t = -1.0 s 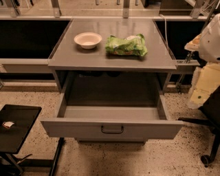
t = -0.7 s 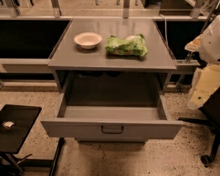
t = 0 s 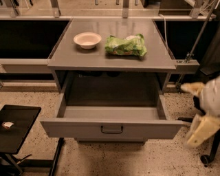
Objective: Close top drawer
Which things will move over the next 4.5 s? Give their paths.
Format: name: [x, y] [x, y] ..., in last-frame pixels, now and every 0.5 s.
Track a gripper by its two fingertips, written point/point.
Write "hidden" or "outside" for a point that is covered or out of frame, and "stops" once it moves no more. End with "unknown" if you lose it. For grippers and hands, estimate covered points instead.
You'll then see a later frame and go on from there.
grey drawer with black handle: [112, 105] [112, 105] [112, 105] [112, 102] [112, 98] [112, 95] [112, 90] [112, 85] [112, 81] [112, 78]
robot gripper: [181, 87]/[188, 146] [172, 109]/[185, 161] [162, 132]/[182, 175] [161, 128]/[173, 170] [159, 124]/[163, 163] [157, 120]/[155, 156] [154, 116]/[150, 146] [153, 106]/[147, 134] [149, 98]/[143, 124] [141, 93]/[135, 119]

